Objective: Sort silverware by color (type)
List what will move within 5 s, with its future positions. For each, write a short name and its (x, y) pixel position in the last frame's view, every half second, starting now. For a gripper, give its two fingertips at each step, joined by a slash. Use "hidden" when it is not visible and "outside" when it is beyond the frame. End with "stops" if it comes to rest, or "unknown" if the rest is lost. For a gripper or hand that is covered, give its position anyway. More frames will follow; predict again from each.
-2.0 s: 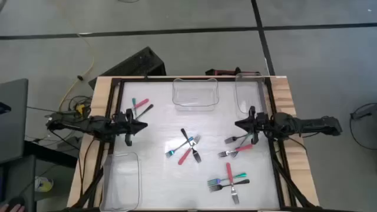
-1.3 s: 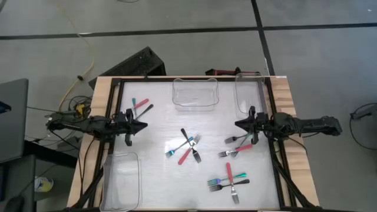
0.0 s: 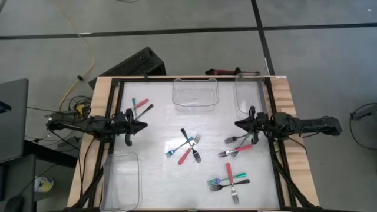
black fork: (239, 138) (239, 138) (239, 138) (239, 138) (239, 138) (239, 138) hidden hidden hidden hidden (202, 125)
red-handled fork: (236, 151) (236, 151) (236, 151) (236, 151) (236, 151) (236, 151) (236, 151) (236, 151) (236, 153) (237, 156) (237, 158)
robot's left gripper: (148, 126)/(148, 126) (148, 124)/(148, 124) (146, 117)/(146, 117) (141, 107)/(141, 107) (159, 118)/(159, 118) (169, 122)/(169, 124) (176, 104)/(179, 112) (176, 104)/(179, 114) (178, 118)/(178, 128) (178, 119)/(179, 128) (185, 119)/(182, 128)
robot's right gripper: (235, 124)/(235, 123) (235, 124)/(235, 123) (235, 124)/(235, 123) (239, 115)/(239, 113) (228, 116)/(229, 115) (232, 128)/(232, 125) (233, 139)/(233, 130) (233, 144)/(231, 135) (231, 143)/(231, 139) (210, 137)/(211, 132) (204, 118)/(202, 111)

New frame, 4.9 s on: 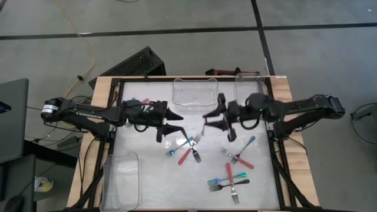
black fork: (204, 125) (190, 128) (176, 131) (176, 130) (180, 113) (194, 96) (201, 92) (200, 94) (197, 99) stops
robot's left gripper: (184, 120)/(183, 129) (184, 123)/(180, 133) (179, 135)/(174, 140) (178, 135)/(178, 135) (177, 118)/(177, 118) (189, 93)/(189, 93) (198, 95)/(198, 95) (196, 93)/(196, 93) (194, 93)/(195, 95) (185, 90)/(186, 94) (172, 97)/(173, 102)
robot's right gripper: (204, 122)/(202, 116) (191, 118)/(188, 113) (179, 123)/(176, 117) (178, 122)/(174, 117) (191, 114)/(187, 107) (215, 120)/(216, 112) (219, 130)/(221, 121) (217, 127)/(220, 118) (217, 129)/(221, 120) (228, 139)/(231, 130) (231, 152)/(235, 143)

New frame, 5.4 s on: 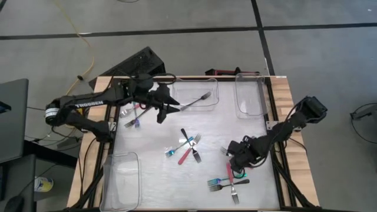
red-handled fork: (232, 183) (232, 183) (232, 183) (232, 183) (231, 182) (225, 163) (245, 107) (252, 91) (244, 98) stops
robot's left gripper: (180, 104)/(180, 109) (180, 106)/(180, 111) (180, 111)/(180, 116) (180, 112)/(180, 117) (177, 116)/(176, 121) (176, 117)/(174, 123) (178, 111)/(178, 116) (177, 110)/(178, 114) (175, 114)/(177, 119) (159, 111)/(161, 115) (148, 107)/(151, 111)
robot's right gripper: (234, 160)/(238, 151) (232, 160)/(236, 152) (228, 178)/(235, 174) (223, 176)/(232, 173) (227, 172)/(230, 171) (217, 155)/(219, 155) (245, 94)/(248, 93) (249, 82)/(251, 82) (244, 89)/(252, 86) (241, 86)/(251, 83) (230, 105)/(238, 99)

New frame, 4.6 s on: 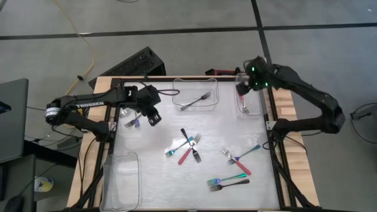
black fork: (139, 116) (139, 116) (139, 116) (139, 116) (139, 116) (139, 116) (139, 117) (140, 116) (145, 108) (164, 97) (184, 88)
robot's left gripper: (155, 108)/(158, 112) (146, 108)/(149, 112) (148, 112)/(151, 116) (151, 114)/(154, 119) (142, 104)/(148, 111) (138, 113)/(144, 121) (137, 119)/(140, 122) (143, 116)/(143, 116) (150, 106)/(150, 106) (161, 97)/(161, 97) (189, 84)/(189, 84)
robot's right gripper: (238, 89)/(247, 85) (229, 108)/(237, 102) (226, 119)/(234, 113) (222, 122)/(229, 116) stops

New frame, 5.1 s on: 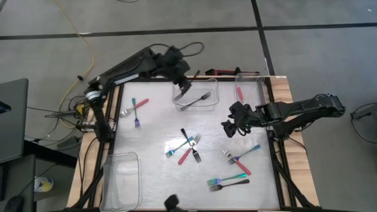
black fork: (188, 86) (191, 92) (193, 99) stops
red-handled fork: (189, 150) (189, 150) (189, 150) (189, 150) (189, 150) (189, 150) (189, 149) (190, 148) (189, 148) (194, 137) (200, 126)
black fork: (191, 145) (191, 145) (191, 145) (191, 145) (191, 145) (191, 145) (191, 145) (190, 146) (186, 147) (179, 149) (177, 150)
robot's left gripper: (191, 84)/(191, 84) (193, 86)/(194, 89) (179, 85)/(181, 91) (159, 117)/(161, 124) (163, 147)/(163, 154) (174, 152)/(175, 158) (186, 149)/(188, 155) (186, 148)/(188, 152) (183, 151)/(183, 152) (192, 133)/(193, 134) (198, 125)/(198, 126)
robot's right gripper: (221, 124)/(228, 117) (221, 126)/(228, 118) (221, 124)/(228, 115) (221, 127)/(226, 117) (210, 146)/(217, 139) (232, 163)/(240, 156) (243, 172)/(249, 162) (239, 176)/(245, 166) (236, 174)/(243, 165) (225, 168)/(232, 158) (221, 125)/(228, 117)

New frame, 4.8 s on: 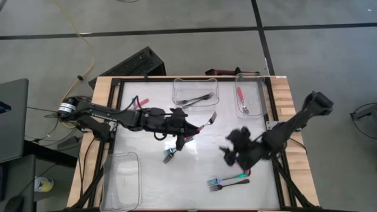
red-handled fork: (201, 128) (200, 123) (199, 119) (205, 116) (232, 104) (254, 97) (255, 101) stops
robot's left gripper: (199, 129)/(200, 130) (198, 123)/(198, 124) (197, 123)/(198, 124) (196, 122)/(197, 123) (179, 128)/(182, 132) (178, 132)/(181, 137) (178, 135)/(180, 140) (175, 137)/(177, 142) (175, 134)/(177, 140) stops
robot's right gripper: (219, 147)/(226, 138) (217, 111)/(224, 104) (202, 109)/(210, 103) (207, 105)/(207, 105) (249, 82)/(250, 82) (257, 80)/(257, 80) (254, 86)/(259, 83) (245, 95)/(253, 91) (227, 131)/(232, 123) (217, 151)/(221, 142) (219, 158)/(222, 148)

